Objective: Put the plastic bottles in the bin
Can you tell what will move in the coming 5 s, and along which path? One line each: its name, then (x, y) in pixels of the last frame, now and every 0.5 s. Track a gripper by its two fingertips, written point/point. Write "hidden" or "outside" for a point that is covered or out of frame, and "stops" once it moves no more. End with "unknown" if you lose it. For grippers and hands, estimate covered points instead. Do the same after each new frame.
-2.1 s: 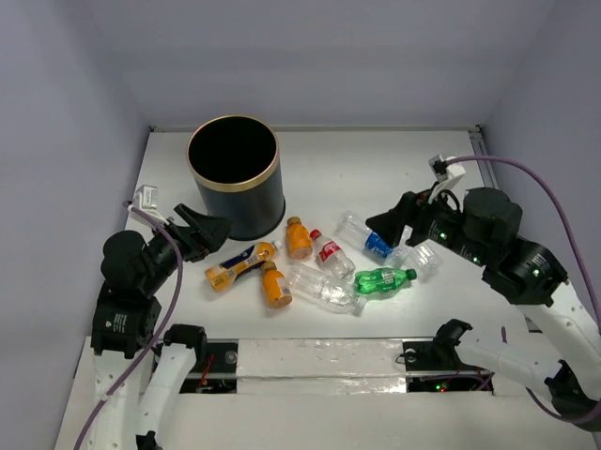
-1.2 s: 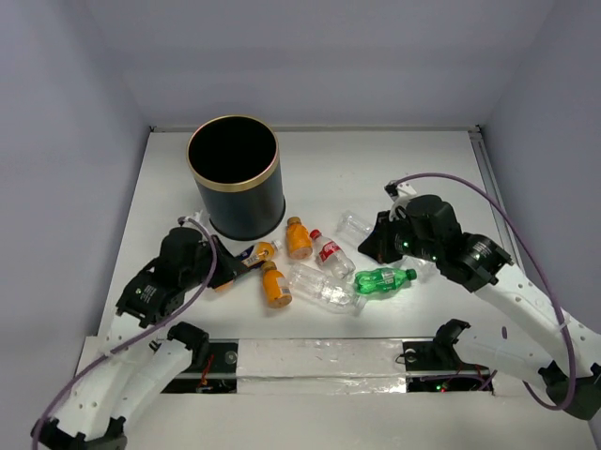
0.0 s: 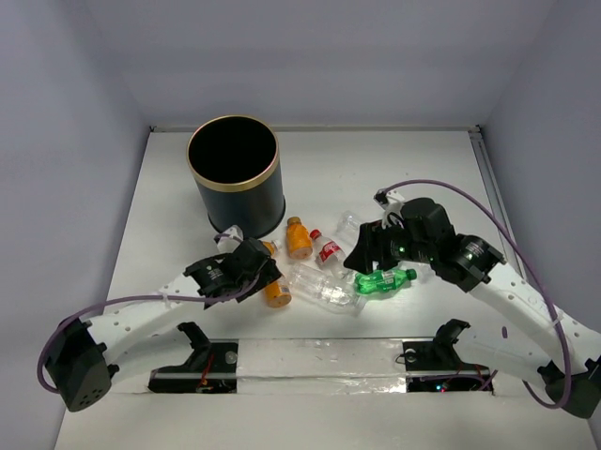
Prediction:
small orange juice bottle: (276, 285) (273, 284) (267, 263) (246, 148) (226, 109) (233, 143) (234, 157) hidden hidden (244, 177) (244, 177)
large clear bottle: (326, 290) (326, 290) (326, 290) (326, 290) (326, 290) (324, 280) (307, 199) (276, 130) (247, 139) (231, 175) (223, 178)
tall orange bottle with navy label: (241, 265) (242, 266) (244, 268) (249, 276) stops
left gripper: (270, 260)/(279, 278) (265, 278)/(284, 279) (256, 263)/(277, 259) (232, 155)/(259, 149) (218, 117)/(242, 115) (223, 144)/(247, 138) (214, 163)/(236, 157) (214, 206)/(230, 204) (233, 244)/(251, 240) (258, 257)/(277, 262) (250, 260)/(278, 268)
right gripper: (345, 263)/(365, 273) (332, 270)/(352, 273) (311, 274)/(330, 275) (291, 251)/(309, 281) (289, 259)/(307, 289) (294, 253)/(311, 278) (288, 183)/(307, 201) (260, 105)/(281, 128) (233, 105)/(258, 124) (275, 110)/(293, 136) (306, 212)/(324, 229)

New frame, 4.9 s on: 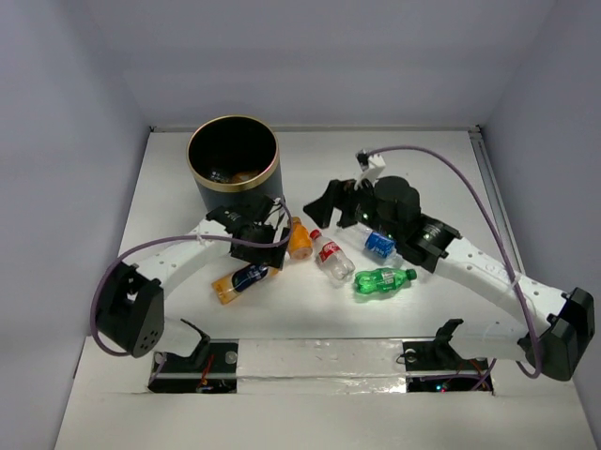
tall orange bottle with navy label: (247, 278) (250, 278) (262, 243) (259, 143) (225, 118) (249, 150) (233, 170) (236, 170) (235, 165) stops
clear cola bottle with red label: (332, 256) (332, 256) (332, 256) (332, 256) (332, 256) (336, 233) (289, 161) (232, 164) (233, 186) hidden hidden
left gripper: (252, 260)/(279, 267) (247, 259)/(277, 265) (263, 226)/(285, 221) (258, 133)/(279, 116) (214, 105)/(236, 94) (225, 114)/(245, 105) (227, 153)/(247, 139) (254, 227)/(274, 216) (286, 247)/(306, 241) (287, 244)/(314, 243) (287, 244)/(317, 242)
right gripper: (305, 208)/(323, 226) (310, 235)/(330, 247) (313, 245)/(335, 251) (319, 225)/(325, 258) (320, 228)/(326, 260) (332, 208)/(331, 242) (282, 155)/(302, 172) (229, 128)/(251, 141) (296, 176)/(316, 192) (359, 250)/(382, 267) (373, 280)/(399, 294)

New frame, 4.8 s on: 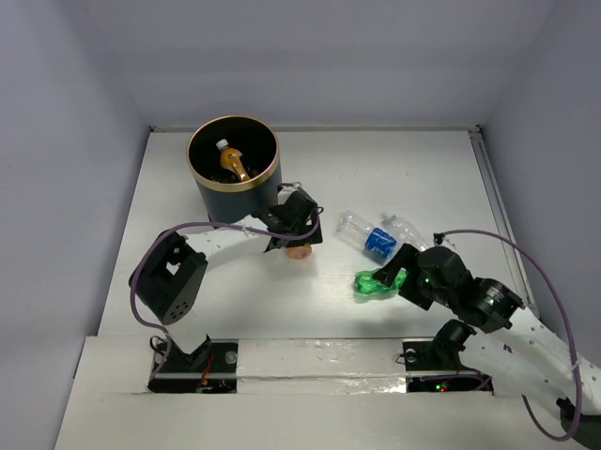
small orange juice bottle: (298, 238) (301, 238) (307, 241) (285, 215) (262, 189) (250, 168) hidden hidden hidden hidden hidden
green soda bottle: (383, 280) (383, 280) (383, 280) (378, 269) (372, 257) (360, 233) (283, 172) (235, 145) (241, 171) stops
clear bottle with blue label: (369, 238) (369, 238) (369, 238) (368, 239) (368, 240) (367, 242) (366, 244) (365, 247) stops
left gripper: (286, 243)/(317, 240) (288, 246)/(316, 244) (296, 251)/(319, 247) (271, 219)/(295, 214) (247, 187)/(271, 180) (225, 159)/(252, 151) (211, 154)/(235, 136) (213, 152)/(233, 128) (266, 177)/(283, 159) (325, 231)/(350, 220) (327, 255)/(360, 232)
right gripper: (374, 277)/(402, 292) (372, 284)/(395, 295) (371, 267)/(391, 287) (364, 261)/(386, 279) (357, 254)/(381, 271) (344, 235)/(370, 250) (273, 178)/(296, 186) (239, 140)/(260, 146) (311, 158)/(327, 170) (401, 201)/(414, 217) (390, 221)/(406, 236)

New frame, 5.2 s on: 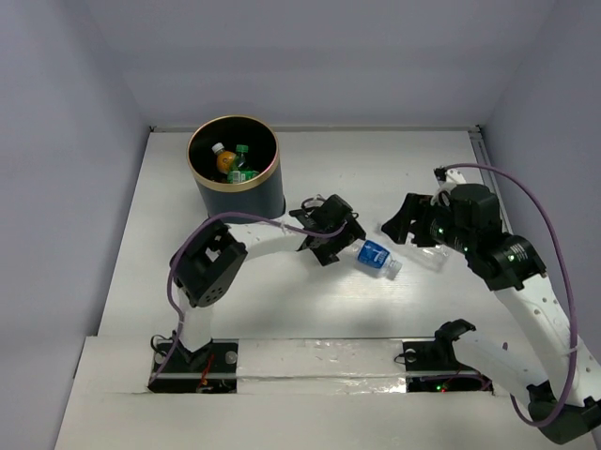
clear bottle with blue label: (364, 250) (364, 248) (357, 249) (339, 240) (306, 223) (289, 209) (272, 172) (232, 124) (211, 123) (215, 147) (212, 157)
clear bottle with white cap: (414, 244) (414, 244) (414, 244) (414, 244) (414, 244) (410, 247) (396, 239) (364, 199) (314, 146) (260, 110) (233, 144)
left gripper: (329, 263)/(363, 236) (338, 251)/(369, 226) (335, 246)/(363, 230) (320, 234)/(347, 222) (292, 219)/(315, 206) (278, 206)/(300, 193) (258, 168)/(280, 154) (216, 117)/(238, 104) (189, 107)/(224, 96) (179, 110)/(236, 95) (183, 123)/(222, 102)
right gripper: (383, 228)/(400, 243) (382, 239)/(400, 253) (385, 235)/(400, 248) (386, 229)/(404, 235) (386, 231)/(417, 224) (386, 236)/(418, 225) (375, 226)/(400, 219) (350, 181)/(375, 185) (305, 125)/(332, 142) (251, 88)/(274, 108) (221, 129)/(240, 143)

